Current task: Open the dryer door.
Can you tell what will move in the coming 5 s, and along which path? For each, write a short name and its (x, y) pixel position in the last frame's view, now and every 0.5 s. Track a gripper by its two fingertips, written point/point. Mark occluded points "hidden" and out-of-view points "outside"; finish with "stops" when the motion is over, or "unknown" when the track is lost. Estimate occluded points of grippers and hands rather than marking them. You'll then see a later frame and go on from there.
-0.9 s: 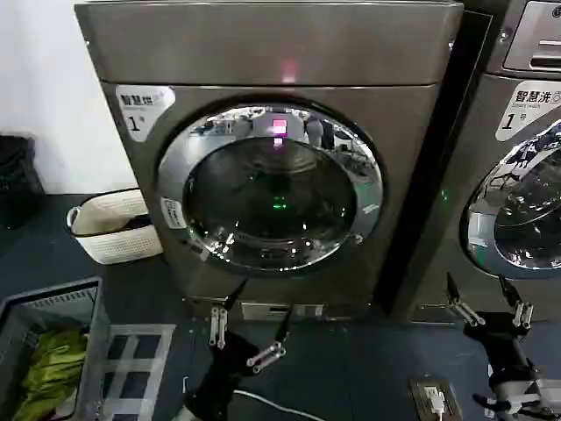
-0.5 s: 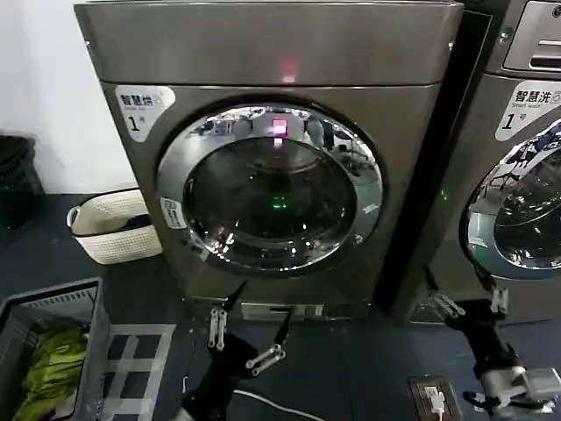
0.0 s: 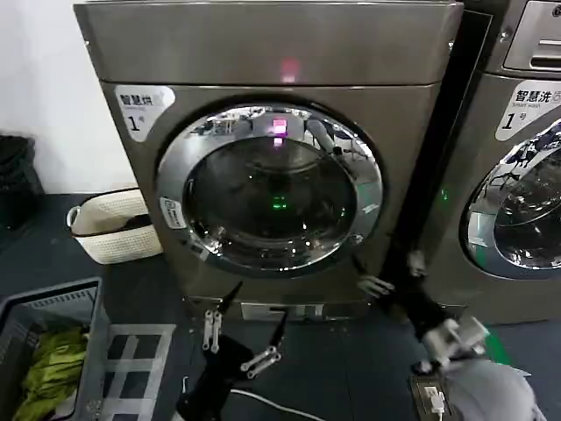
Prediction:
round chrome-rimmed glass dryer door: (270, 189) (270, 189) (270, 189) (270, 189) (270, 189) (268, 192) (264, 206) (266, 232) (275, 254) (296, 268) (317, 282)
left gripper: (242, 281)/(288, 309) (233, 287)/(279, 315) (224, 294)/(271, 320) (218, 297)/(266, 324) (206, 300)/(256, 324) (193, 299)/(246, 322) (152, 293)/(205, 316) (86, 278)/(140, 296) (84, 264)/(135, 282) (180, 251)/(222, 278) (275, 238)/(309, 274)
right gripper: (352, 255)/(394, 236) (293, 248)/(335, 224) (233, 241)/(276, 212) (189, 235)/(231, 204) (167, 231)/(200, 206) (155, 240)/(183, 213) (159, 265)/(183, 238) (185, 303)/(208, 320) (201, 325)/(224, 368) outside outside

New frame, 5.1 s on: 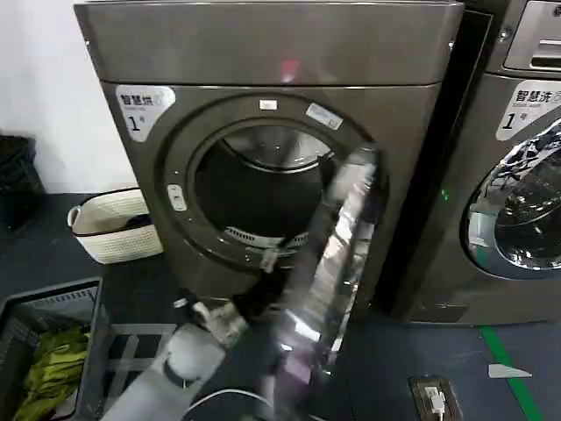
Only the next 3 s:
round chrome-rimmed glass dryer door: (322, 285) (470, 259) (502, 254) (500, 260) stops
left gripper: (294, 235)/(326, 273) (392, 247)/(425, 288) (447, 253)/(476, 297) (446, 270)/(467, 315) (338, 312)/(333, 347) (185, 324)/(179, 348) (90, 325)/(88, 345)

